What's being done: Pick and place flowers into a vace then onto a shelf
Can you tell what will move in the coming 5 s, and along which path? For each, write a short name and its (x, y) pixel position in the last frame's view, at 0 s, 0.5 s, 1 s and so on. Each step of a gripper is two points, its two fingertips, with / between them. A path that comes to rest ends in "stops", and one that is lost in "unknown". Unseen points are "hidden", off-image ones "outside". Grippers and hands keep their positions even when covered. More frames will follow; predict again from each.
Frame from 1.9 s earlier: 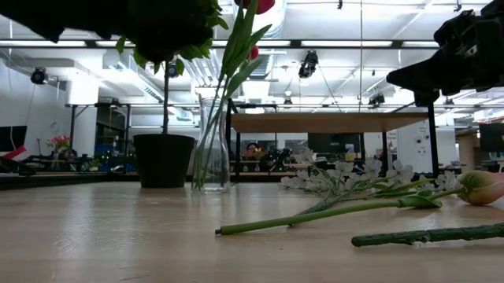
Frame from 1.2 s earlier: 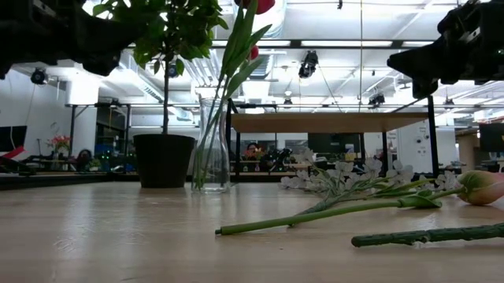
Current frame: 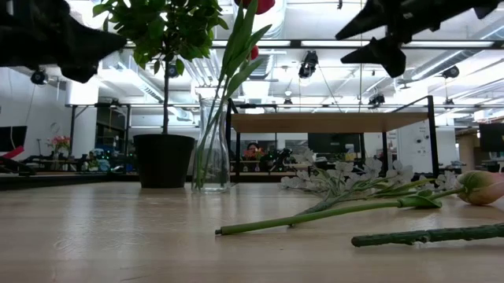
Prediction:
white flower sprig: (358, 186) (358, 186) (358, 186) (358, 186) (358, 186) (349, 186) (324, 173) (318, 140) (319, 118) (319, 101) (316, 78)
pink flower with green stem: (409, 201) (409, 201) (409, 201) (409, 201) (410, 202) (416, 205) (432, 184) (437, 141) (454, 137) (466, 158) (468, 178)
robot's left gripper: (120, 47)/(120, 47) (113, 43)/(113, 43) (113, 37)/(113, 36) stops
robot's right gripper: (336, 41)/(341, 61) (330, 48)/(342, 71) (311, 86)/(336, 104) (329, 165)/(362, 169) (328, 194)/(360, 196) (345, 203)/(360, 203) (358, 190)/(358, 190) (355, 120)/(355, 120) (347, 100)/(347, 100) (352, 73)/(352, 73) (373, 40)/(373, 40)

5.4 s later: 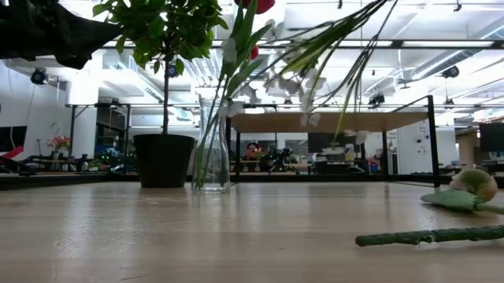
white flower sprig: (313, 60) (332, 45) (351, 30) (370, 16) hidden hidden hidden hidden hidden hidden hidden
robot's right gripper: outside outside (409, 2)/(409, 2) (414, 6)/(414, 6) outside outside outside outside outside outside outside

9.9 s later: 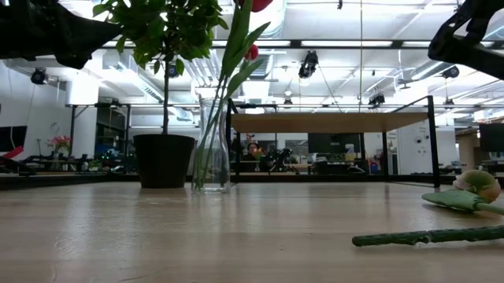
robot's left gripper: (113, 35)/(113, 35) (113, 35)/(113, 35) (113, 35)/(113, 35) (113, 34)/(113, 34) (112, 25)/(112, 24) (112, 24)/(112, 24) (112, 24)/(112, 24) (112, 24)/(112, 24) (112, 24)/(112, 24) (113, 30)/(113, 30) (113, 31)/(113, 31)
robot's right gripper: outside outside outside outside outside outside outside outside outside/(376, 4) outside/(443, 17) outside

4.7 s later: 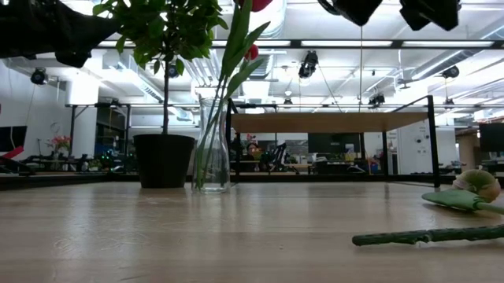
robot's right gripper: (448, 7)/(458, 24) outside outside outside outside outside outside outside outside outside outside

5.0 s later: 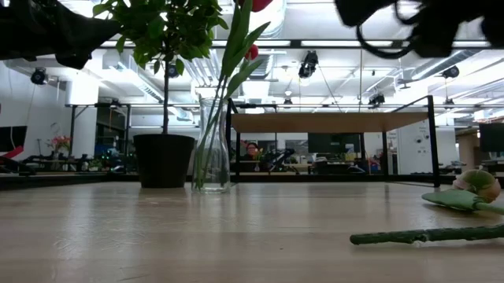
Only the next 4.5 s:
white flower sprig: hidden (472, 39) (464, 48) (458, 51) (444, 49) (425, 47) (421, 50) (413, 50) stops
ribbed glass vase: hidden (452, 112) (451, 135) (448, 143) (450, 147) (455, 154) (450, 153) stops
robot's right gripper: outside (472, 65)/(483, 70) (465, 96)/(475, 100) (457, 102)/(468, 106) (455, 101)/(469, 105) (435, 98)/(453, 104) (362, 78)/(374, 86) outside/(347, 9) outside outside

